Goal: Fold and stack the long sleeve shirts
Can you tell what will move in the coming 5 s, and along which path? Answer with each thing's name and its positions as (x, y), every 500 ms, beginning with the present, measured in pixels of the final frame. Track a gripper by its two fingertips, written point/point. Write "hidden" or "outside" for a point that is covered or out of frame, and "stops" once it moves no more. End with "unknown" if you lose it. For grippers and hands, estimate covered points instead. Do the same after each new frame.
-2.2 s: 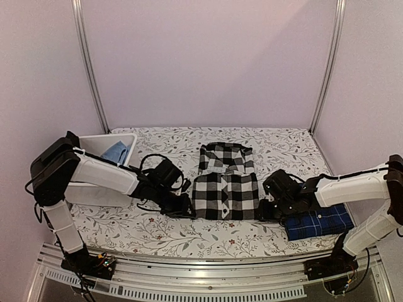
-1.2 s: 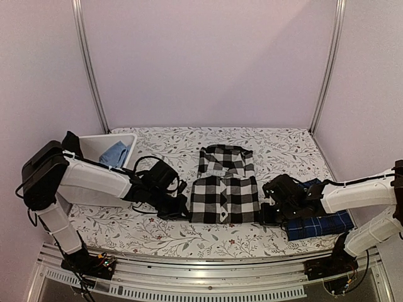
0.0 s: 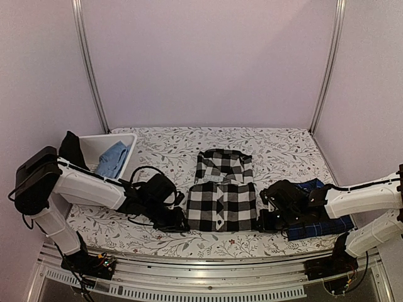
black and white checkered shirt: (222, 191) (222, 192) (223, 183) (223, 181) (222, 194) (223, 197) (222, 196) (222, 196) stops
robot's left gripper: (185, 230)/(190, 230) (186, 228)/(186, 228) (193, 183)/(193, 183) (200, 163)/(200, 163) (192, 186)/(192, 186) (191, 179)/(191, 179) (183, 172)/(191, 168) (193, 195)/(198, 194) (190, 203)/(193, 203) (193, 182)/(196, 181) (217, 189)/(220, 189)
robot's right gripper: (254, 228)/(255, 228) (255, 227)/(256, 227) (253, 181)/(253, 181) (250, 168)/(250, 168) (248, 187)/(248, 187) (253, 175)/(254, 176) (248, 165)/(253, 167) (219, 177)/(223, 177) (218, 177)/(223, 178) (227, 165)/(231, 166) (241, 177)/(244, 178)

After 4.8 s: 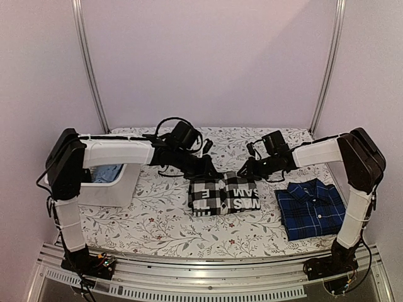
black and white checkered shirt: (224, 193) (224, 194) (224, 194) (224, 194) (224, 194) (224, 194) (224, 194) (224, 194) (221, 195) (215, 196) (208, 190)
robot's left gripper: (215, 177)/(218, 177) (215, 194)/(218, 194) (204, 183)/(207, 182) (187, 192)/(193, 190) (186, 193)/(197, 189) (185, 199)/(196, 195) (192, 201)/(197, 198) (195, 201)/(196, 200) (192, 199)/(192, 199) (184, 198)/(184, 198) (181, 183)/(181, 183)
robot's right gripper: (238, 174)/(241, 175) (241, 173)/(245, 174) (222, 193)/(227, 194) (224, 204)/(228, 205) (242, 207)/(247, 208) (247, 216)/(251, 217) (249, 209)/(254, 211) (248, 204)/(252, 205) (249, 206)/(253, 207) (241, 193)/(242, 193) (232, 197)/(233, 198)

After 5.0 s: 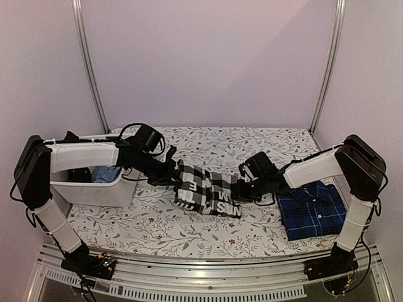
black and white checkered shirt: (208, 190) (189, 171) (184, 169) (184, 169) (189, 170) (215, 184) (215, 184) (215, 184) (215, 184) (211, 185) (196, 195)
robot's left gripper: (181, 183)/(181, 183) (182, 150)/(182, 150) (190, 148)/(190, 148) (193, 148)/(193, 148) (197, 150)/(198, 150) (243, 169)/(254, 167) (197, 157)/(209, 152) (181, 194)/(193, 190) (187, 203)/(196, 199) (190, 203)/(190, 203) (165, 216)/(165, 216)
robot's right gripper: (232, 197)/(233, 198) (201, 194)/(202, 194) (183, 188)/(184, 189) (190, 188)/(192, 190) (211, 174)/(216, 176) (251, 153)/(260, 157) (245, 175)/(256, 177) (241, 183)/(251, 185) (242, 192)/(251, 194) stops

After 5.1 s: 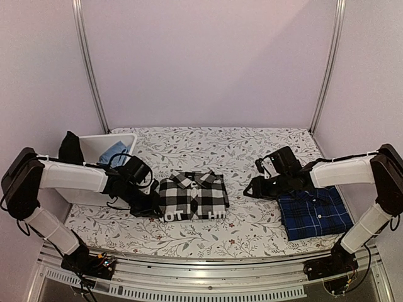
blue plaid shirt: (313, 209) (313, 209) (313, 209) (306, 206) (289, 197) (273, 188) (260, 181) stops
robot's left gripper: (162, 216)/(162, 216) (149, 211)/(158, 210) (152, 187)/(171, 185) (167, 178)/(186, 176) (166, 176)/(186, 173) (166, 180)/(185, 177) (158, 179)/(176, 176) (149, 182)/(167, 179) (149, 186)/(167, 185) (152, 196)/(169, 195) (156, 200)/(169, 199)
robot's right gripper: (244, 194)/(253, 195) (258, 195)/(269, 197) (273, 200)/(285, 201) (278, 206)/(290, 206) (279, 201)/(280, 201) (246, 178)/(247, 178) (228, 173)/(233, 174) (214, 168)/(230, 170) (212, 204)/(229, 205) (208, 199)/(224, 201) (205, 202)/(219, 203)

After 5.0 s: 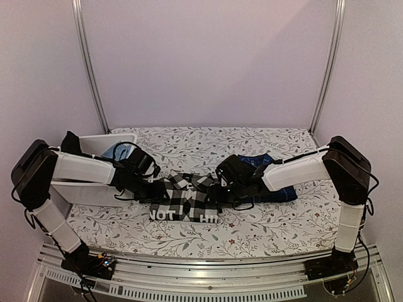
black and white checkered shirt: (186, 198) (183, 197) (186, 186) (210, 173) (249, 168) (259, 169) (260, 174) stops
robot's left gripper: (157, 200)/(168, 199) (164, 199)/(165, 199) (167, 184)/(167, 184) (198, 168)/(198, 168) (234, 164)/(235, 164) (244, 167)/(245, 167) (239, 174)/(246, 172) (229, 180)/(235, 178) (224, 180)/(230, 178) (205, 164)/(218, 161) (191, 158)/(209, 155)
robot's right gripper: (205, 202)/(219, 203) (202, 196)/(205, 197) (198, 184)/(198, 184) (226, 171)/(226, 171) (266, 164)/(266, 164) (280, 165)/(281, 165) (280, 167)/(292, 167) (276, 156)/(283, 157) (277, 171)/(285, 172) (245, 178)/(262, 177) (221, 204)/(244, 202)

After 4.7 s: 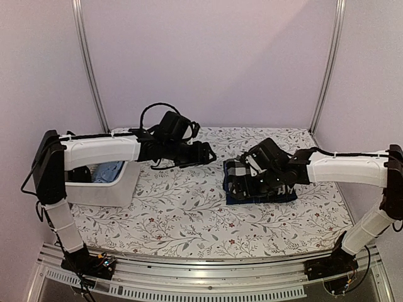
black and white checkered shirt: (260, 175) (260, 175) (261, 172) (268, 159) (269, 149) (271, 143) (278, 142) (286, 140) (291, 139) stops
blue plaid shirt: (259, 181) (259, 181) (260, 178) (267, 165) (269, 155) (270, 148) (278, 147) (286, 146) (291, 145) stops
robot's left gripper: (198, 161)/(215, 158) (187, 157)/(206, 153) (183, 156)/(202, 153) (181, 157)/(200, 153) (176, 156)/(195, 152) (171, 155)/(190, 151) (167, 150)/(185, 145) (165, 152)/(183, 147) (165, 153)/(183, 147) (165, 150)/(185, 145) (167, 144)/(188, 141)
robot's right gripper: (230, 193)/(252, 191) (220, 206)/(243, 206) (224, 200)/(248, 201) (237, 181)/(260, 185) (248, 159)/(267, 166) (222, 162)/(242, 166) (223, 144)/(240, 150) (238, 139)/(254, 147) (246, 131)/(261, 140) (241, 123)/(255, 131) (233, 128)/(252, 134)

